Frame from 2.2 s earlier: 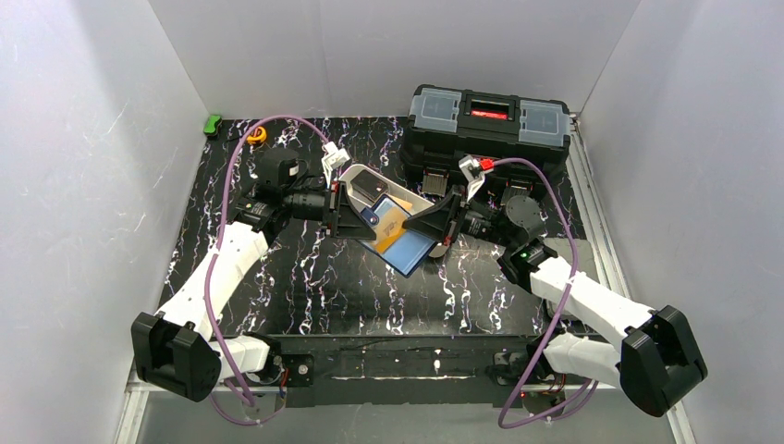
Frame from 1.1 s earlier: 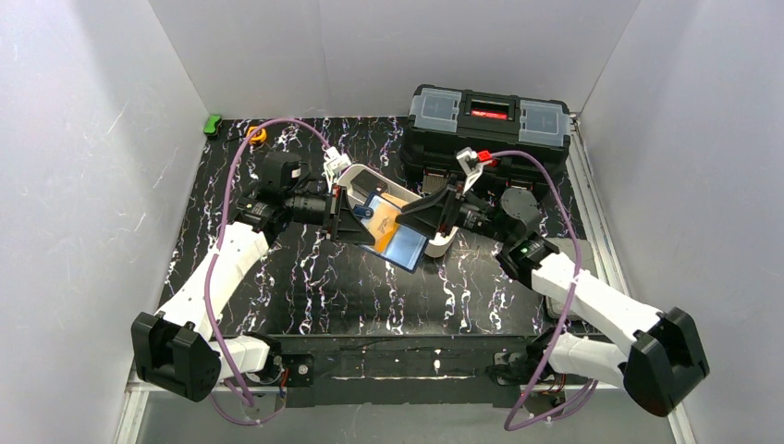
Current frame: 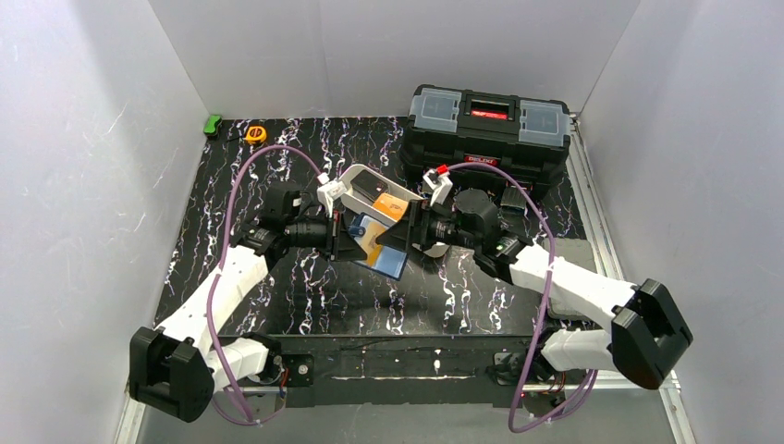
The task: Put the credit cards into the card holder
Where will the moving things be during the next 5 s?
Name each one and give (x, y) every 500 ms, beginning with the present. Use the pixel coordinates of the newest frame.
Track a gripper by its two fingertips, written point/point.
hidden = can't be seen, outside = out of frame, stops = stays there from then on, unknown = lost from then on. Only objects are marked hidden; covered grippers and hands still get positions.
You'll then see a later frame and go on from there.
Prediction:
blue card holder: (379, 245) (379, 241) (374, 238) (371, 239) (370, 235) (370, 230) (369, 226) (365, 247) (361, 267) (359, 279) (362, 279)
orange credit card: (371, 242) (371, 238) (363, 237) (360, 236) (358, 231) (355, 227) (353, 222) (349, 240) (347, 257) (347, 268) (349, 268)
robot's left gripper: (368, 255)/(368, 255) (369, 250)/(370, 251) (369, 239)/(371, 241) (368, 227)/(370, 228) (368, 221)/(370, 223) (365, 216)/(369, 219) (366, 216)/(366, 216) (361, 237)/(361, 238) (357, 266)/(357, 267) (358, 274)/(358, 274) (358, 275)/(358, 276)
robot's right gripper: (377, 238)/(393, 235) (367, 230)/(382, 229) (358, 219)/(373, 221) (358, 225)/(374, 228) (357, 222)/(372, 227) (351, 215)/(365, 220) (354, 215)/(366, 219) (408, 198)/(422, 201) (403, 201)/(428, 211) (393, 203)/(419, 211) (391, 205)/(415, 212)

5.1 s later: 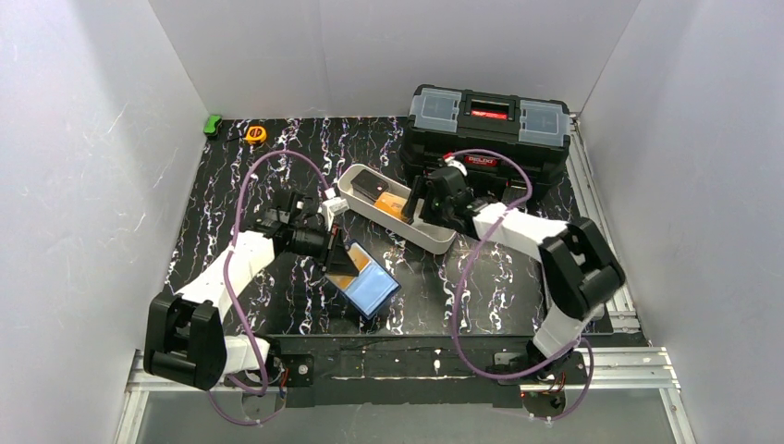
blue card holder: (363, 280) (373, 251) (377, 238) (377, 242) (380, 258) (374, 282) stops
orange credit card: (349, 269) (356, 242) (360, 230) (363, 236) (368, 255) (363, 283) (361, 285) stops
robot's left gripper: (360, 272)/(361, 272) (368, 246)/(368, 246) (372, 236)/(372, 236) (373, 237)/(375, 238) (330, 200)/(348, 218) (352, 246)/(364, 274) (366, 237)/(381, 263) (370, 238)/(383, 266) (365, 240)/(378, 269) (354, 246)/(367, 275) (373, 241)/(385, 269)
robot's right gripper: (403, 209)/(431, 217) (405, 241)/(423, 231) (397, 249)/(404, 240) (402, 239)/(402, 239) (401, 250)/(401, 250) (389, 271)/(389, 271) stops

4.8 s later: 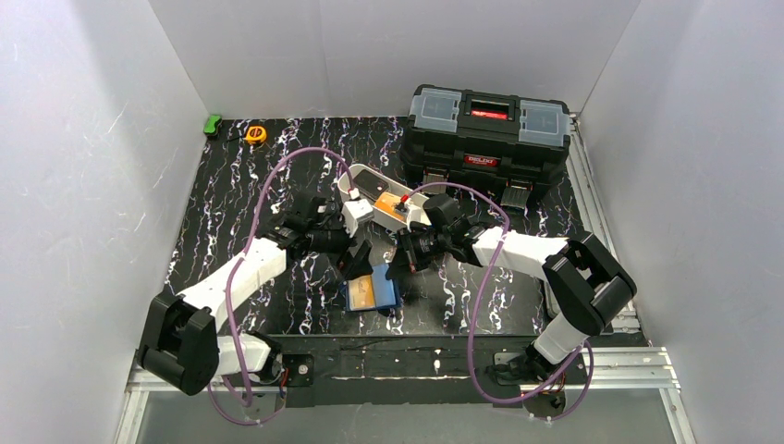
robot's left gripper: (362, 242)/(375, 271) (377, 245)/(388, 273) (373, 250)/(383, 280) (377, 252)/(386, 282) (366, 251)/(377, 281) (354, 251)/(366, 282) (348, 253)/(359, 285) (327, 240)/(341, 270) (343, 238)/(355, 268) (348, 228)/(363, 255) (366, 164)/(383, 188)
robot's right gripper: (386, 276)/(386, 276) (386, 274)/(386, 274) (384, 274)/(384, 274) (384, 274)/(384, 274) (384, 273)/(384, 273) (385, 273)/(385, 273) (386, 273)/(386, 273) (386, 274)/(386, 274) (386, 284)/(399, 281) (399, 279)/(418, 272) (405, 218)/(425, 216)

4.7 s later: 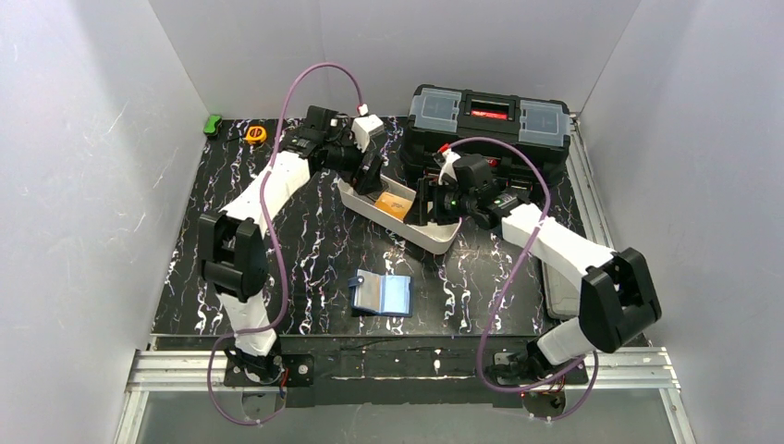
robot's left gripper: (368, 162)/(385, 186) (378, 165)/(389, 192) (388, 171)/(394, 202) (391, 177)/(397, 207) (388, 159)/(396, 190) (390, 165)/(396, 197) (395, 176)/(399, 208) (392, 172)/(399, 202) (377, 171)/(385, 201) (373, 170)/(383, 199) (358, 155)/(372, 184)
robot's right gripper: (404, 219)/(425, 218) (400, 211)/(421, 216) (401, 204)/(419, 212) (397, 202)/(415, 211) (397, 202)/(413, 213) (401, 200)/(416, 213) (401, 196)/(415, 210) (402, 195)/(414, 208) (399, 193)/(411, 204) (397, 191)/(410, 199) (390, 190)/(401, 198)

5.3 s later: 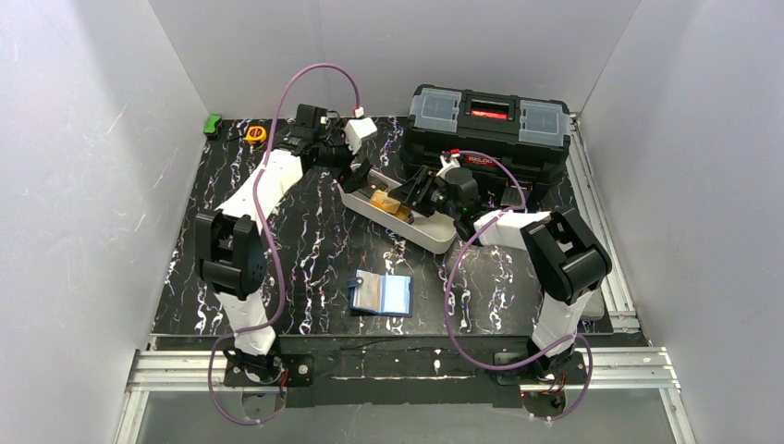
orange credit card: (386, 201) (385, 200) (385, 200) (385, 200) (385, 190) (388, 202) (386, 218) (381, 228) (381, 229) (383, 200) (383, 193)
robot's left gripper: (357, 153)/(371, 181) (357, 159)/(370, 188) (356, 160)/(369, 189) (355, 161)/(368, 189) (352, 157)/(364, 188) (363, 171)/(365, 206) (375, 214)/(373, 233) (372, 231)/(372, 231) (374, 222)/(374, 222) (377, 205)/(377, 205) (376, 201)/(378, 207)
robot's right gripper: (390, 191)/(401, 200) (389, 190)/(396, 195) (388, 190)/(392, 194) (390, 195)/(390, 195) (395, 181)/(395, 181) (399, 200)/(399, 200) (388, 211)/(388, 211) (382, 218)/(384, 210) (400, 241)/(406, 228) (385, 203)/(385, 198) (385, 190)/(385, 190)

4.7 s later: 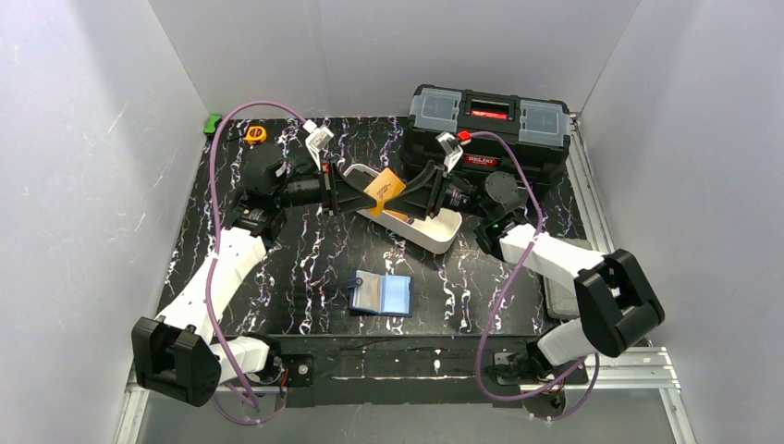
blue card holder: (381, 294) (381, 294) (381, 294) (381, 294) (381, 295) (384, 299) (386, 304) (387, 306) (386, 308) (387, 311) (387, 314)
orange credit card: (383, 190) (383, 195) (386, 218) (391, 256) (394, 285) stops
robot's left gripper: (377, 204)/(377, 204) (376, 201)/(378, 207) (359, 233)/(368, 254) (353, 268)/(359, 290) (356, 276)/(362, 297) (357, 275)/(365, 293) (361, 281)/(366, 290) (369, 283)/(369, 283) (370, 284)/(371, 286) (372, 284)/(374, 286) (377, 286)/(380, 288)
robot's right gripper: (385, 203)/(385, 197) (385, 190)/(385, 190) (401, 234)/(401, 234) (398, 281)/(398, 281) (394, 282)/(394, 282) stops

